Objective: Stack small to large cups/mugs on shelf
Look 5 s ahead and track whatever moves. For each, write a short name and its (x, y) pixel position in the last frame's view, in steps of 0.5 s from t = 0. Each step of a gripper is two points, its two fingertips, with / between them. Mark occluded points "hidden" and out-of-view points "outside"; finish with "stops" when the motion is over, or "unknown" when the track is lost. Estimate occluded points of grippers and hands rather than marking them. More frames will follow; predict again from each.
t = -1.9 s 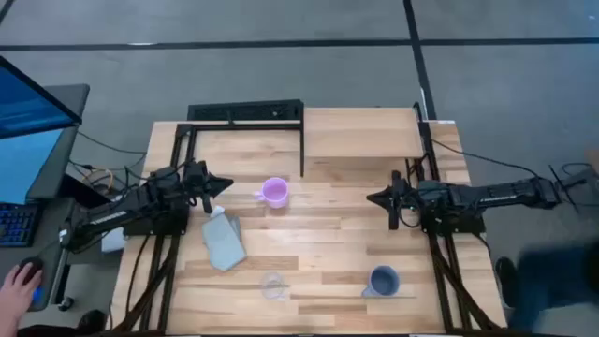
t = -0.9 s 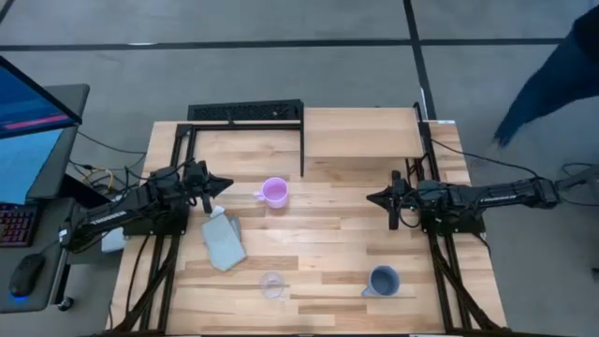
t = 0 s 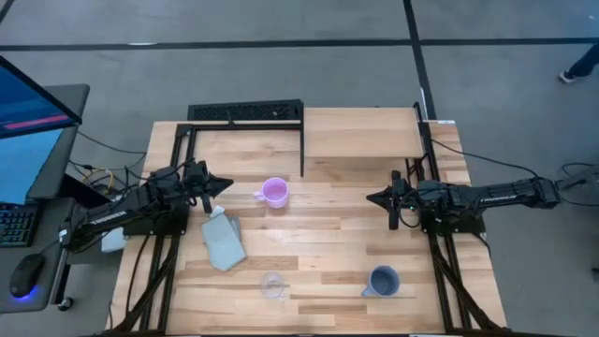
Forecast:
robot's left gripper: (235, 183)/(235, 183) (235, 183)/(235, 183) (235, 182)/(235, 182) (234, 180)/(234, 180) (232, 173)/(232, 173) (232, 171)/(233, 175) (226, 158)/(228, 165) (222, 167)/(221, 175) (240, 183)/(239, 191) (256, 218)/(254, 227) (267, 256)/(266, 266)

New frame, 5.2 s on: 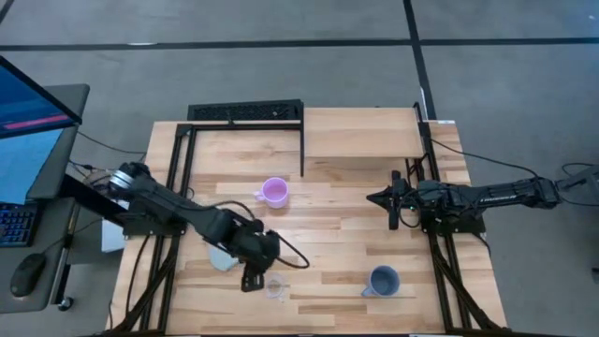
small clear glass mug: (272, 286) (272, 286) (272, 286) (272, 286) (274, 286) (280, 284) (301, 246) (311, 174) (313, 136) (319, 134) (316, 143)
robot's left gripper: (265, 261)/(266, 271) (269, 272)/(270, 282) (271, 268)/(272, 277) (273, 272)/(274, 281) (274, 275)/(274, 276) (277, 270)/(277, 270) (297, 233)/(297, 233) (300, 160)/(300, 160) (303, 124)/(303, 124) (312, 123)/(312, 123) (311, 131)/(311, 131)

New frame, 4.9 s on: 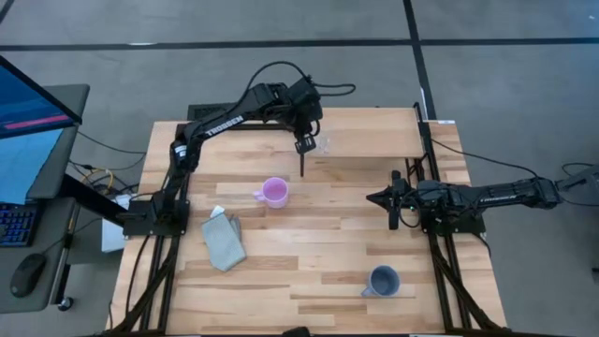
small clear glass mug: (316, 142) (315, 150) (313, 162) (314, 175) (316, 188) (317, 198) (316, 208) stops
robot's left gripper: (311, 131)/(311, 131) (311, 138)/(311, 138) (309, 147)/(309, 147) (310, 178)/(310, 178) (318, 185)/(318, 185) (318, 191)/(318, 191) (316, 198)/(316, 198) stops

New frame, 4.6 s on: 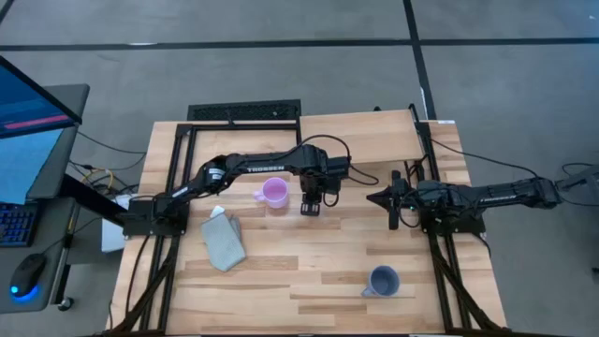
robot's left gripper: (315, 197)/(314, 202) (317, 194)/(316, 201) (331, 175)/(330, 182) (320, 168)/(317, 176) (317, 159)/(314, 167) (304, 140)/(304, 149) (267, 150)/(269, 157) (254, 166)/(255, 172) (254, 167)/(255, 173) stops
robot's right gripper: (366, 198)/(366, 197) (366, 198)/(366, 197) (366, 198)/(366, 197) (366, 198)/(366, 196) (366, 198)/(366, 196) (366, 198)/(366, 197) (366, 198)/(366, 196) (366, 196)/(366, 195) (366, 191)/(366, 190) (366, 189)/(366, 187) (353, 185)/(352, 180)

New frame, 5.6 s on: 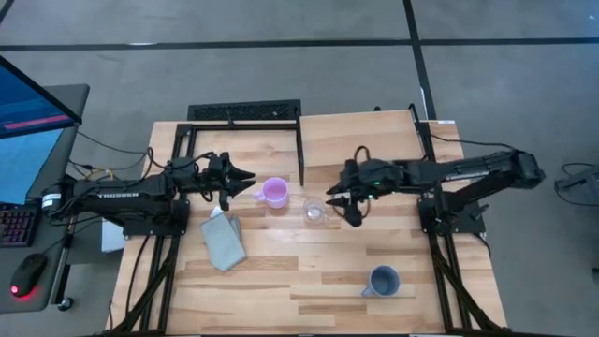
small clear glass mug: (315, 210) (315, 210) (315, 210) (317, 209) (319, 208) (320, 205) (324, 194) (331, 172) (352, 149) (368, 137) (355, 139)
robot's right gripper: (326, 203)/(326, 193) (320, 206)/(321, 198) (318, 203)/(320, 196) (319, 203)/(320, 197) (320, 200)/(320, 199) (319, 195)/(319, 195) (325, 183)/(325, 183) (333, 159)/(333, 159) (362, 134)/(362, 134) (379, 122)/(379, 122) (362, 128)/(362, 128)

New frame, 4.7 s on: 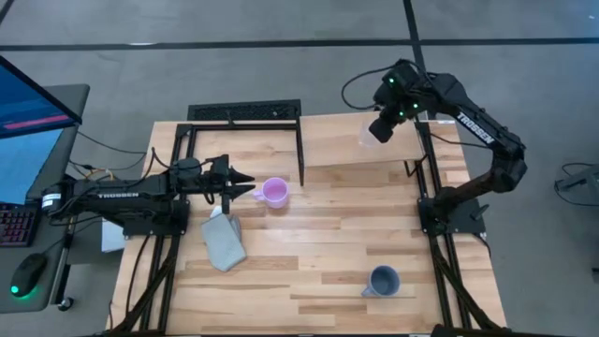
small clear glass mug: (371, 135) (344, 142) (331, 140) (327, 137) (326, 136) (326, 136) (321, 137) (321, 139) (320, 143) stops
robot's right gripper: (378, 121)/(378, 121) (346, 128)/(346, 128) (331, 128)/(331, 128) (325, 124)/(325, 124) (326, 123)/(326, 123) (327, 122)/(327, 122) (326, 125)/(326, 125) (321, 128)/(321, 126) (319, 133)/(321, 130) (319, 133)/(321, 129) (315, 129)/(319, 120)

